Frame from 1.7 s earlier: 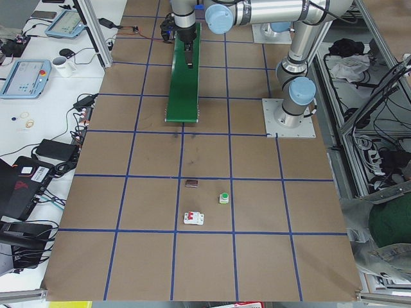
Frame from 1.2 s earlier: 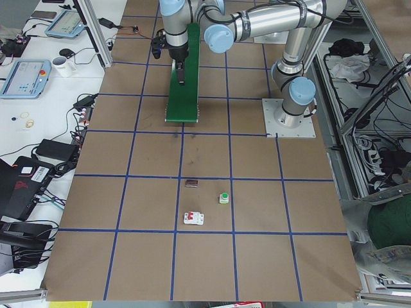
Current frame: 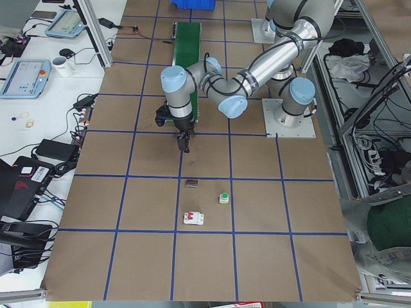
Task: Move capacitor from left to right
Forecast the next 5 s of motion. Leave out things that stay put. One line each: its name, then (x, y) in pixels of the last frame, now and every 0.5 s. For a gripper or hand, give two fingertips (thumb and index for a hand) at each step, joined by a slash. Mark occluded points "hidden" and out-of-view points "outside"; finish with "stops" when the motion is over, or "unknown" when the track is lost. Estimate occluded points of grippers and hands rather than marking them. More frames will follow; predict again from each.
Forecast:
dark brown cylindrical capacitor: (191, 184) (191, 184) (191, 184) (191, 184) (191, 184) (191, 184) (192, 184) (192, 184) (192, 184) (191, 173) (190, 161)
robot's left gripper: (188, 152)/(192, 136) (194, 164)/(199, 148) (195, 175)/(200, 159) (196, 185)/(200, 169) (193, 187)/(195, 170) (192, 187)/(193, 171) (192, 188)/(193, 173) (193, 189)/(195, 175) (195, 188)/(196, 180) (197, 188)/(198, 182) (198, 180)/(199, 174)
robot's right gripper: outside outside outside (183, 11)/(185, 5) (178, 23)/(180, 18) (181, 29)/(183, 24) (183, 33)/(185, 27) stops

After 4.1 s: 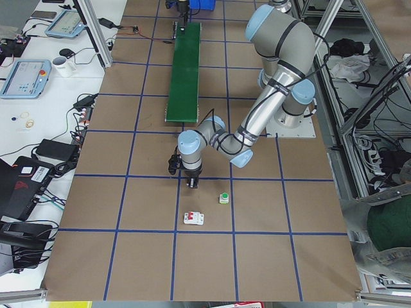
dark brown cylindrical capacitor: (192, 184) (191, 171) (190, 159) (188, 142) (187, 114) (186, 99) (180, 97) (174, 95) (173, 94) (175, 96) (176, 97)
robot's left gripper: (196, 188)/(197, 181) (197, 188)/(198, 182) (197, 176)/(198, 171) (193, 145)/(193, 139) (190, 117)/(190, 112) (191, 97)/(191, 92) (188, 90)/(187, 85) (179, 94)/(178, 90) (173, 99)/(173, 94) (177, 100)/(177, 96) (180, 100)/(179, 95)

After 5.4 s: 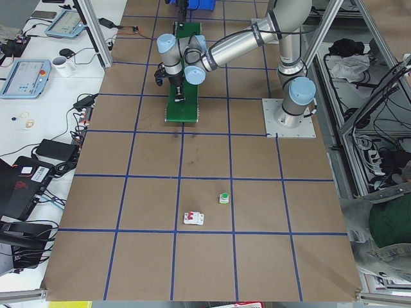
dark brown cylindrical capacitor: (179, 100) (180, 98) (181, 95) (181, 90) (182, 82) (182, 74) (183, 70) (183, 67) (183, 62) (183, 57) (184, 53)
robot's left gripper: (183, 102)/(182, 98) (183, 102)/(183, 98) (186, 102)/(185, 92) (187, 95)/(186, 84) (177, 88)/(176, 76) (172, 86)/(173, 74) (176, 79)/(177, 68) (178, 70)/(180, 59) (177, 61)/(178, 46) stops

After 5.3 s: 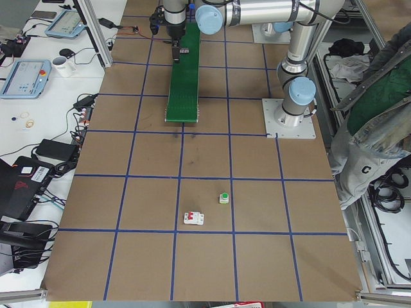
dark brown cylindrical capacitor: (184, 51) (184, 47) (184, 43) (185, 39) (185, 37) (185, 35) hidden hidden hidden hidden hidden
robot's left gripper: (177, 62)/(178, 48) (176, 62)/(177, 48) (176, 63)/(177, 48) (175, 63)/(176, 48) (175, 64)/(176, 50) (175, 65)/(176, 51) (175, 65)/(176, 51) (175, 65)/(176, 51) (175, 65)/(176, 51) (175, 68)/(176, 54) (175, 70)/(177, 57)
robot's right gripper: (183, 34)/(184, 29) (185, 36)/(186, 31) (185, 37)/(186, 32) (187, 39)/(188, 34) (188, 41)/(188, 37) (187, 38)/(187, 35) (184, 21)/(185, 18) outside outside outside outside

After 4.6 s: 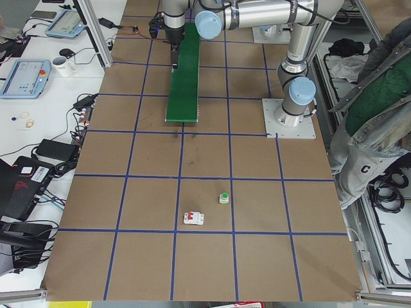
hand on the right: outside outside outside outside outside outside outside outside (384, 90)/(380, 93) (377, 146)/(374, 149) (362, 201)/(358, 205)

